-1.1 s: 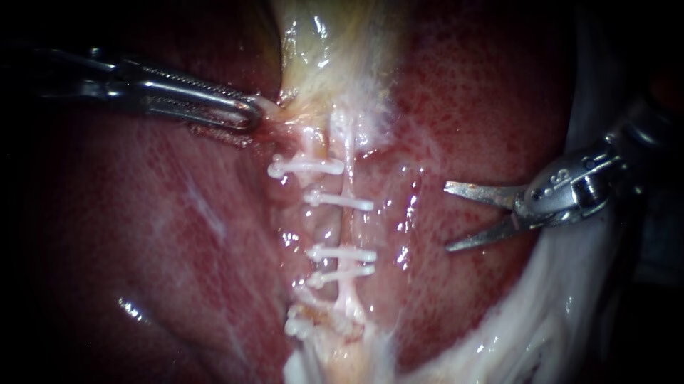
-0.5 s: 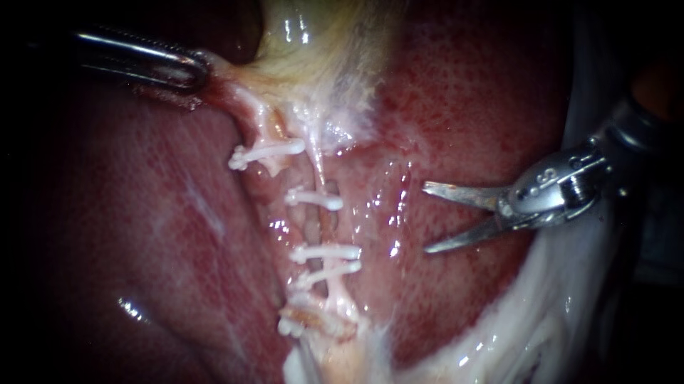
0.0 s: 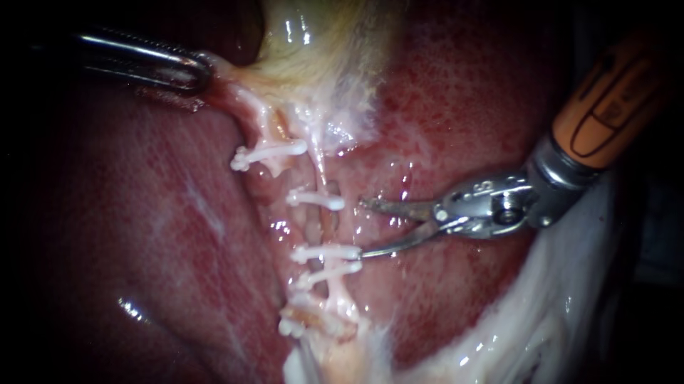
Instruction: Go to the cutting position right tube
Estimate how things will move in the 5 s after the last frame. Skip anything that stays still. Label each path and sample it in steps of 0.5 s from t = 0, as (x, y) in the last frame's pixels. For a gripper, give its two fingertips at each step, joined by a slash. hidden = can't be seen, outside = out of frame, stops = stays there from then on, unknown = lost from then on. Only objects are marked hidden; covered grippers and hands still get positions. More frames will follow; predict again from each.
thin tube with white clips: (327, 224) (327, 224) (318, 225) (310, 226) (315, 226) (327, 226) (331, 224) (324, 224) stops
right gripper: (359, 202)/(357, 255) (336, 222)/(332, 270) (307, 227)/(311, 276) (278, 228)/(290, 275) (272, 227)/(286, 269) (292, 231)/(302, 269) (305, 231)/(312, 268) (299, 229)/(306, 266) (279, 233)/(294, 268) (258, 236)/(281, 270) (252, 235)/(280, 273)

